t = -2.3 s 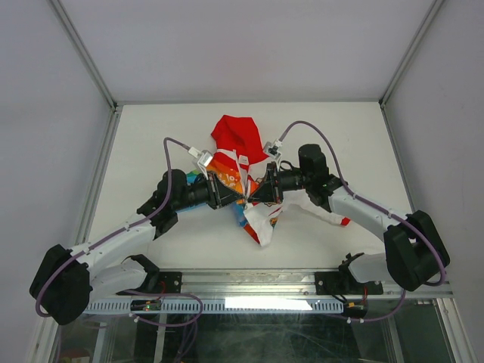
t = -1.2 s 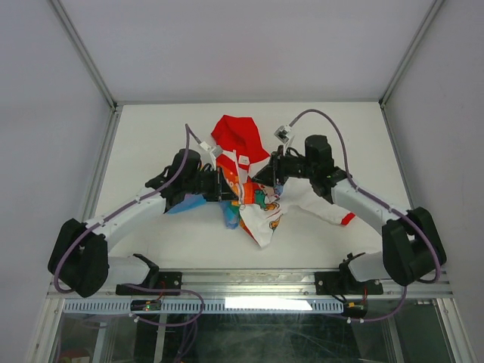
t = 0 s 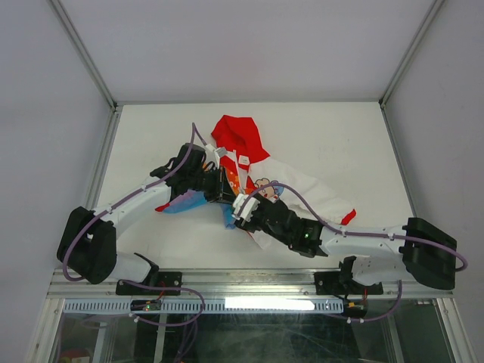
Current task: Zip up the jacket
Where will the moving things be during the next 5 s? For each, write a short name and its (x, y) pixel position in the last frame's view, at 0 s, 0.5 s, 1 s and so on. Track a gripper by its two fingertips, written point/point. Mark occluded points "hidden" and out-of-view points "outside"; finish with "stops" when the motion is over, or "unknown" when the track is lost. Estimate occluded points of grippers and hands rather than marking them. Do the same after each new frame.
robot's right gripper: (238, 213)/(246, 199) (242, 212)/(249, 200) (241, 210)/(243, 206) stops

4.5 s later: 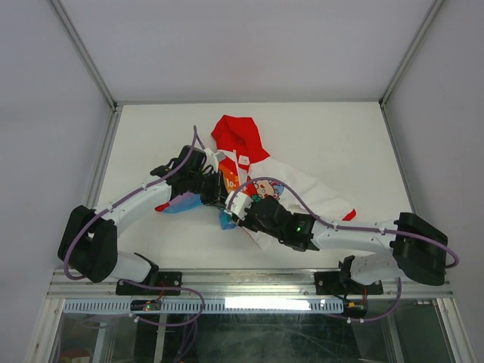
robot's left gripper: (234, 207)/(234, 207) (234, 207)/(234, 207) (234, 207)/(234, 207) (234, 207)/(234, 207) (234, 207)/(234, 207) (234, 207)/(234, 207) (234, 207)/(234, 207) (234, 207)/(234, 207) (234, 207)/(235, 207) (233, 205)/(233, 205) (225, 204)/(231, 203)
robot's right gripper: (238, 214)/(241, 208) (244, 207)/(245, 205) (241, 217)/(247, 204) (236, 218)/(244, 204) (240, 215)/(245, 206) (244, 209)/(247, 204) (241, 212)/(245, 205) (238, 211)/(242, 203) (238, 206)/(238, 206) (242, 204)/(242, 204) (236, 202)/(236, 202)

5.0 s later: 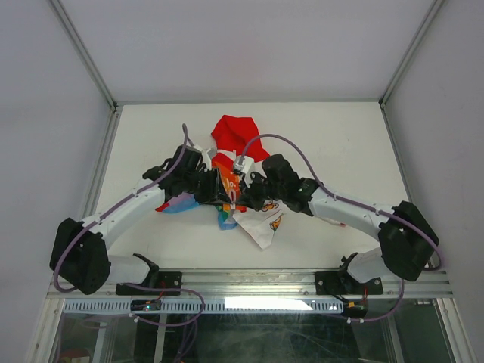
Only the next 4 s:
colorful jacket with red hood: (252, 186) (250, 186) (250, 186) (251, 186) (253, 187) (248, 191) (217, 197) (213, 198) (212, 198)
robot's left gripper: (223, 203)/(230, 202) (213, 207)/(222, 201) (215, 203)/(220, 198) (218, 197)/(219, 197) (214, 194)/(215, 194) (197, 181)/(198, 181) (175, 174)/(179, 173) (133, 166)/(162, 152) (97, 152)/(121, 136)
robot's right gripper: (236, 202)/(236, 202) (229, 202)/(229, 202) (225, 200)/(225, 200) (228, 196)/(228, 196) (248, 172)/(248, 172) (294, 146)/(294, 146) (336, 130)/(336, 130) (333, 140)/(360, 143) (357, 138)/(389, 142)

